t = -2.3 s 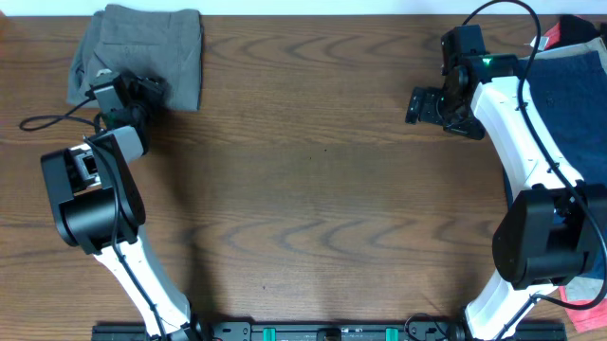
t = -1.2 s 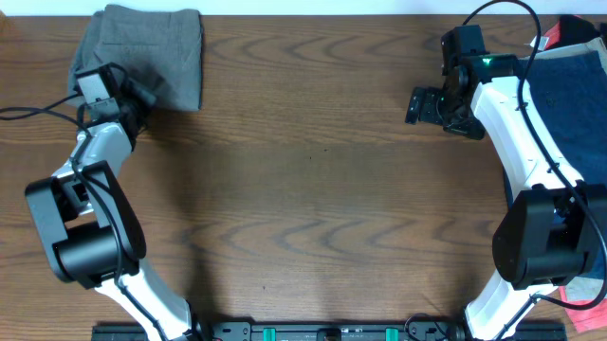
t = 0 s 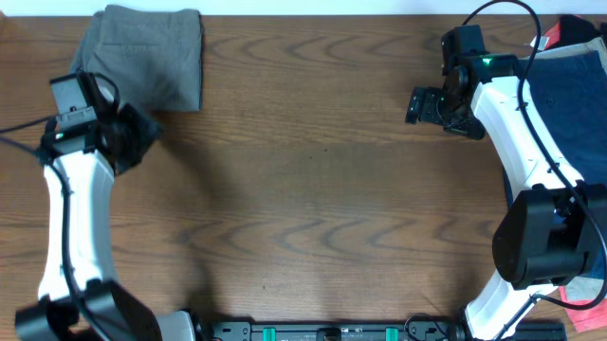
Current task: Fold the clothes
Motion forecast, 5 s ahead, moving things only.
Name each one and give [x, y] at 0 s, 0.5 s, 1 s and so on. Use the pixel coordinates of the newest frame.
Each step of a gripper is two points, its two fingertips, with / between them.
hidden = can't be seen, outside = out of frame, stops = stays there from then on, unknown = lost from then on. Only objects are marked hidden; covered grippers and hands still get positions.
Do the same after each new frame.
robot's left gripper: [143, 139]/[156, 123] [147, 206]/[182, 174] [157, 259]/[198, 226] [157, 260]/[198, 227] [161, 236]/[208, 218] [182, 232]/[230, 234] [168, 216]/[219, 218] [179, 196]/[227, 201] [181, 188]/[228, 192] [173, 193]/[219, 192] [171, 193]/[218, 191]

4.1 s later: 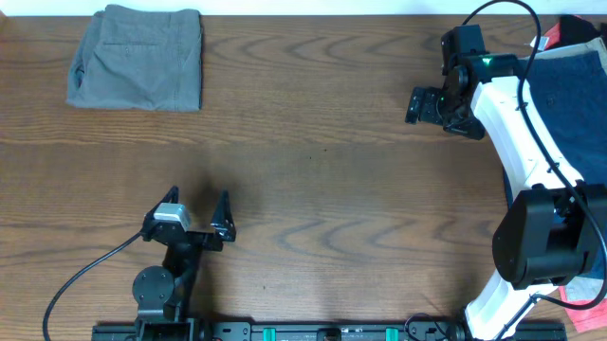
robot's right gripper: [414, 118]/[459, 130] [414, 118]/[458, 130] [414, 118]/[458, 130] [414, 118]/[459, 130] [397, 120]/[443, 128] [376, 107]/[432, 104] [394, 129]/[449, 128] [424, 182]/[468, 187] [434, 190]/[476, 195] [441, 189]/[485, 191] [452, 187]/[496, 192]

